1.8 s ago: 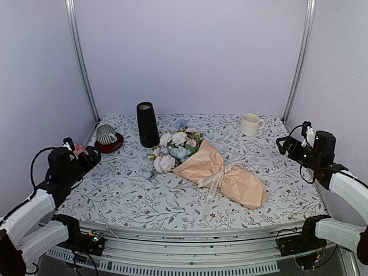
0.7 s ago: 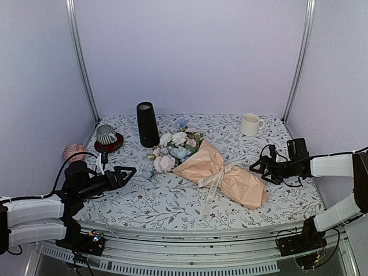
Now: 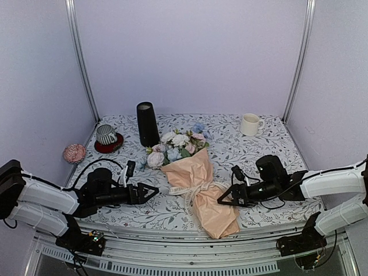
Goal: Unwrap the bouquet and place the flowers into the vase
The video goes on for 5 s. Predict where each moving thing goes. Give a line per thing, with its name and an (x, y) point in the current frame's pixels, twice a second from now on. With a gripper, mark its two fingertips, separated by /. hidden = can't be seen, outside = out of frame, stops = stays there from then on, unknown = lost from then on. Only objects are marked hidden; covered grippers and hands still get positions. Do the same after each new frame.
flower bouquet in peach paper: (193, 176) (193, 176) (193, 176) (196, 176) (198, 175) (202, 173) (206, 171) stops
cream printed ribbon: (198, 192) (198, 192) (198, 191) (198, 191) (198, 189) (200, 187) (203, 184) (201, 183) (206, 183) (213, 182) (212, 182)
robot's left gripper: (148, 191)/(158, 190) (145, 190)/(157, 186) (150, 188)/(161, 181) (164, 179)/(175, 173) (179, 173)/(190, 169) (190, 167)/(202, 163) (178, 164)/(192, 163) (174, 177)/(186, 179) (181, 192)/(192, 197) (186, 197)/(197, 201) (189, 194)/(194, 196)
robot's right gripper: (219, 201)/(230, 203) (220, 179)/(236, 181) (205, 179)/(219, 181) (206, 185)/(219, 187) (216, 189)/(229, 191) (218, 188)/(233, 191) (217, 187)/(231, 191) (211, 189)/(223, 193) (220, 173)/(234, 177) (234, 164)/(251, 167) (238, 166)/(256, 168)

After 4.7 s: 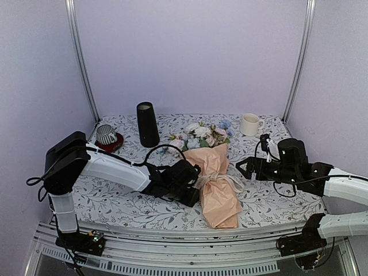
flower bouquet in peach paper: (208, 171) (206, 171) (205, 172) (205, 172) (201, 173) (195, 173) (191, 174) stops
cream printed ribbon: (214, 182) (211, 183) (208, 183) (206, 183) (196, 183) (189, 184) (184, 184) stops
robot's left gripper: (187, 195)/(198, 199) (187, 194)/(187, 194) (177, 190)/(177, 190) (178, 189)/(178, 189) (173, 187)/(173, 187) (165, 184)/(165, 184) (166, 179)/(166, 179) stops
robot's right gripper: (237, 166)/(254, 167) (239, 166)/(257, 168) (240, 175)/(259, 175) (239, 189)/(258, 188) (219, 199)/(237, 196) (200, 195)/(220, 189) (226, 181)/(245, 173) (222, 191)/(241, 181) (213, 193)/(228, 184) (212, 191)/(224, 181) (207, 197)/(217, 186)

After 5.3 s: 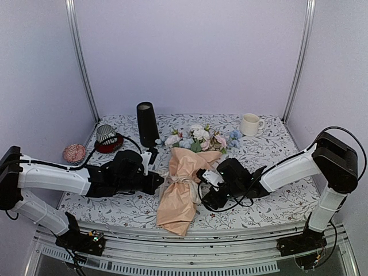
robot's left gripper: (163, 180)/(163, 180) (162, 181)/(162, 181) (162, 181)/(162, 181) (162, 182)/(162, 182) (163, 182)/(163, 182) (166, 185)/(166, 185) (172, 187)/(172, 187) (168, 182)/(168, 182) (165, 183)/(165, 183) stops
robot's right gripper: (202, 202)/(210, 191) (198, 195)/(203, 188) (204, 191)/(204, 190) (210, 180)/(211, 180) (215, 178)/(215, 178) (223, 178)/(224, 178) (232, 176)/(233, 176) (216, 184)/(223, 180) (205, 192)/(217, 183) (201, 191)/(213, 182) (199, 188)/(207, 181)

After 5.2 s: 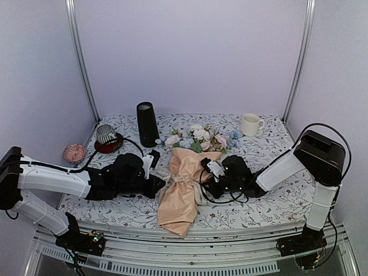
flower bouquet in peach paper: (190, 174) (194, 174) (196, 174) (199, 174) (200, 174) (200, 174) (200, 174) (199, 174) stops
cream printed ribbon: (183, 184) (189, 183) (193, 182) (198, 181) (201, 179) (202, 179) (201, 179) (198, 179) (195, 178) (195, 179) (198, 178)
robot's left gripper: (164, 183)/(164, 183) (164, 184)/(164, 184) (164, 184)/(164, 184) (168, 179)/(168, 179) (169, 176)/(169, 176) (169, 177)/(169, 177) (169, 176)/(169, 176) (168, 172)/(168, 172) (164, 167)/(164, 167) (162, 171)/(162, 171) (164, 174)/(164, 174)
robot's right gripper: (202, 186)/(204, 184) (216, 185)/(217, 184) (224, 174)/(224, 174) (231, 171)/(231, 171) (230, 169)/(230, 169) (227, 165)/(227, 165) (227, 171)/(227, 171) (224, 172)/(224, 172) (223, 173)/(223, 173) (227, 169)/(227, 169) (228, 156)/(229, 156)

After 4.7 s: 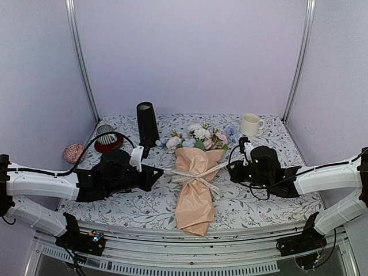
cream printed ribbon: (197, 178) (200, 178) (202, 175) (201, 174) (200, 172) (200, 169) (195, 169) (193, 168) (193, 168) (193, 167) (193, 173)
robot's left gripper: (162, 172)/(162, 172) (165, 175)/(165, 175) (169, 164)/(169, 164) (163, 159)/(163, 159) (158, 160)/(158, 160) (149, 157)/(149, 157) (136, 149)/(136, 149) (133, 148)/(133, 148) (131, 151)/(131, 151) (114, 146)/(114, 146) (109, 151)/(109, 151)
robot's right gripper: (228, 165)/(228, 165) (232, 160)/(232, 160) (239, 168)/(239, 168) (243, 156)/(244, 156) (246, 163)/(246, 163) (251, 148)/(252, 148) (252, 155)/(252, 155) (253, 155)/(253, 155) (254, 154)/(254, 154) (267, 149)/(267, 149) (273, 152)/(274, 152)

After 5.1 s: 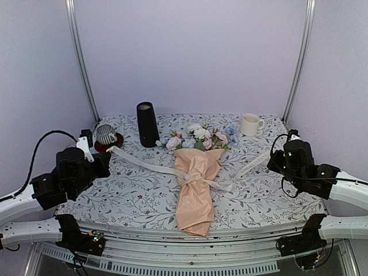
robot's left gripper: (110, 154)/(110, 154) (102, 160)/(102, 160) (95, 168)/(96, 168) (79, 165)/(87, 157) (75, 162)/(84, 152) (94, 153)/(102, 148) (125, 159)/(133, 159) (149, 168)/(156, 171) (163, 170)/(169, 173) (180, 180)/(186, 183) (178, 181)/(183, 185)
robot's right gripper: (273, 154)/(273, 154) (281, 159)/(282, 159) (285, 167)/(287, 168) (288, 161)/(297, 169) (293, 152)/(304, 162) (300, 142)/(312, 152) (256, 149)/(265, 150) (231, 166)/(237, 164) (216, 178)/(221, 176) (199, 181)/(204, 178) (197, 188)/(201, 186)

